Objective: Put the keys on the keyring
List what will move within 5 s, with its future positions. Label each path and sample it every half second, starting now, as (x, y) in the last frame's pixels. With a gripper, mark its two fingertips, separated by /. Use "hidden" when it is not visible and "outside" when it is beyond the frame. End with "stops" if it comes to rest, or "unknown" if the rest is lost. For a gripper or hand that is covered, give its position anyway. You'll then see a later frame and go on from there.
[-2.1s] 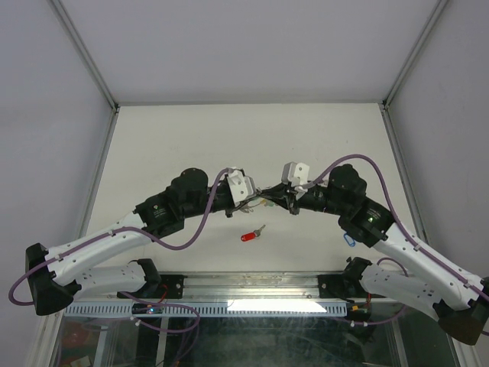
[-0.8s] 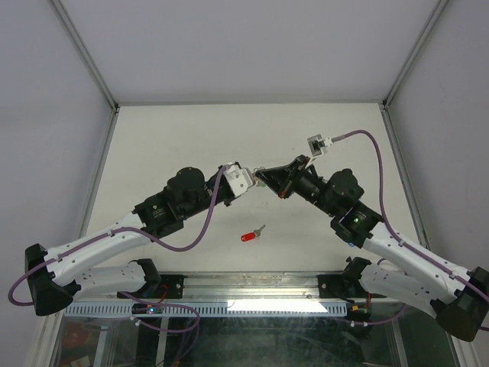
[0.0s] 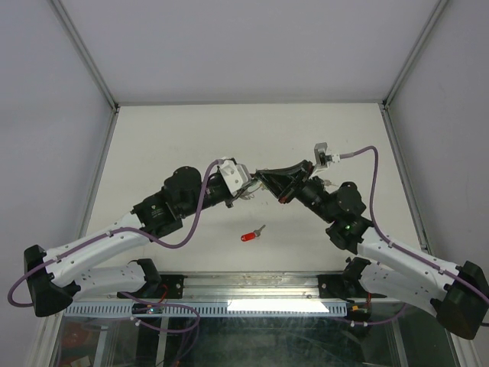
large metal keyring with yellow clasp: (249, 189) (250, 189) (249, 188) (250, 186) (252, 183) (254, 180) (254, 179) (253, 178) (252, 176) (252, 175) (257, 173)
key with green tag: (262, 185) (263, 186) (258, 185) (255, 183) (255, 177) (255, 173) (255, 173) (254, 172) (252, 170) (252, 169) (258, 167)
robot's left gripper: (256, 177)/(257, 180) (255, 178)/(256, 181) (251, 178)/(253, 181) (249, 174)/(251, 177) (250, 168)/(251, 170) (250, 168)/(252, 170) (249, 168)/(251, 170) (249, 168)/(251, 170) (247, 164)/(249, 165) (246, 163)/(249, 164) (243, 161)/(253, 169)
robot's right gripper: (257, 170)/(257, 170) (259, 173)/(259, 173) (256, 173)/(256, 173) (259, 189)/(263, 181) (251, 197)/(255, 187) (251, 183)/(257, 174) (255, 183)/(261, 176) (253, 200)/(262, 185) (236, 203)/(252, 182) (235, 186)/(241, 179) (241, 181)/(247, 175)

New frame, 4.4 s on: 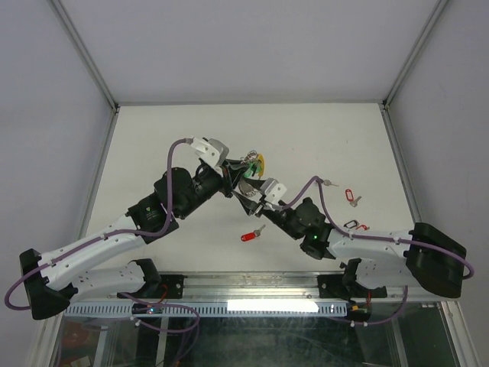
large metal keyring with yellow clasp: (251, 175) (256, 173) (260, 171) (263, 168) (263, 167) (267, 169) (261, 169) (257, 169) stops
key with green tag: (251, 169) (257, 167) (263, 165) (265, 163) (267, 161) (270, 163) (267, 165) stops
robot's left gripper: (246, 163)/(248, 164) (244, 161)/(252, 168) (239, 160)/(250, 173) (251, 159)/(263, 174) (256, 165)/(261, 171) (258, 167)/(259, 168) (250, 167)/(252, 168) stops
robot's right gripper: (233, 189)/(242, 178) (239, 183)/(244, 177) (248, 182)/(253, 175) (245, 183)/(251, 176) (245, 179)/(251, 173) (245, 182)/(253, 174) (261, 191)/(267, 181) (253, 185)/(260, 176) (255, 178)/(263, 170) (255, 174)/(264, 166) (255, 169)/(261, 164)

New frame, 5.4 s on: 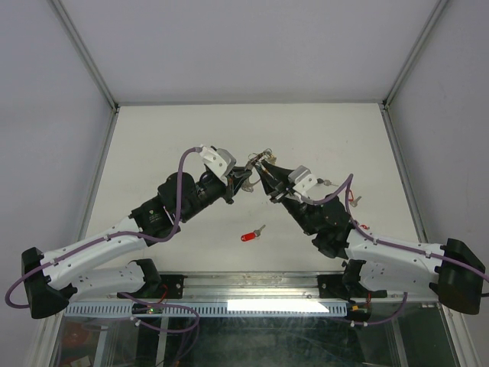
large metal keyring with yellow clasp: (257, 171) (258, 171) (258, 173) (258, 180) (262, 185) (269, 195) (263, 195) (268, 193) (270, 198) (263, 197) (266, 192)
key with green tag: (264, 165) (265, 165) (266, 167) (270, 176) (273, 182) (268, 185) (263, 184) (266, 184) stops
robot's left gripper: (249, 170)/(251, 171) (249, 170)/(251, 171) (249, 170)/(250, 171) (251, 177)/(252, 178) (254, 183)/(259, 191) (250, 182)/(258, 197) (256, 175)/(261, 187) (262, 174)/(266, 184) (265, 180)/(267, 185) stops
robot's right gripper: (255, 164)/(260, 161) (260, 167)/(260, 167) (261, 168)/(261, 168) (264, 164)/(265, 164) (272, 171)/(272, 170) (278, 175)/(278, 174) (272, 176)/(272, 176) (270, 179)/(270, 178) (270, 180)/(270, 179) stops

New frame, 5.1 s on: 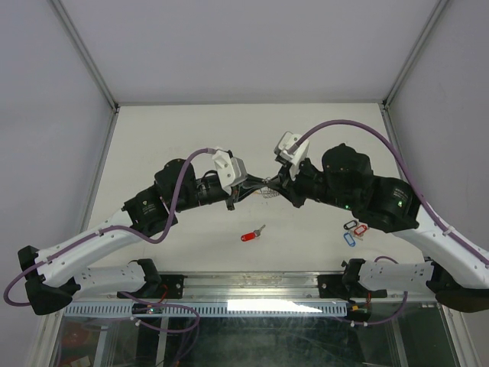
large metal keyring with yellow clasp: (267, 190) (265, 198) (262, 201) (261, 203) (260, 204) (260, 201) (262, 192) (269, 193) (268, 190) (259, 192) (254, 196)
key with green tag: (269, 187) (271, 195) (271, 200) (269, 197) (267, 195) (258, 191) (257, 182) (269, 184) (267, 182) (249, 187) (242, 194)
robot's left gripper: (265, 181)/(266, 183) (265, 185)/(266, 186) (265, 190)/(266, 191) (265, 192)/(265, 193) (264, 191)/(265, 192) (264, 183)/(264, 184) (261, 174)/(261, 175) (272, 181)/(272, 182) (264, 175)/(265, 176) (245, 187)/(246, 187) (230, 193)/(234, 195)
robot's right gripper: (268, 183)/(268, 183) (277, 189)/(277, 189) (275, 193)/(275, 193) (269, 200)/(269, 200) (272, 201)/(275, 193) (286, 193)/(302, 176) (279, 195)/(298, 185) (285, 196)/(303, 192) (283, 198)/(301, 195) (279, 201)/(296, 197) (276, 205)/(294, 201)

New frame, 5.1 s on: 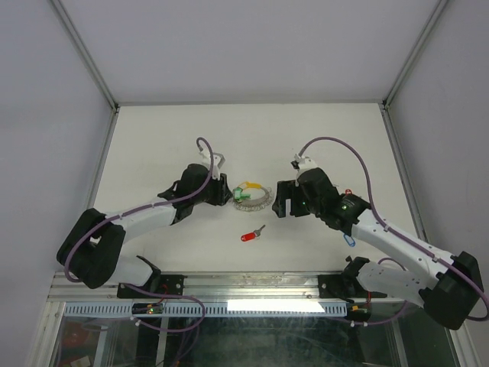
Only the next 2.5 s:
robot's left gripper: (224, 192)/(231, 194) (194, 169)/(210, 170) (179, 174)/(203, 172) (144, 167)/(172, 162) (124, 174)/(153, 167) unknown
robot's right gripper: (274, 206)/(295, 203) (272, 209)/(294, 204) (275, 213)/(292, 209) (294, 180)/(320, 180) (322, 177)/(350, 181) unknown

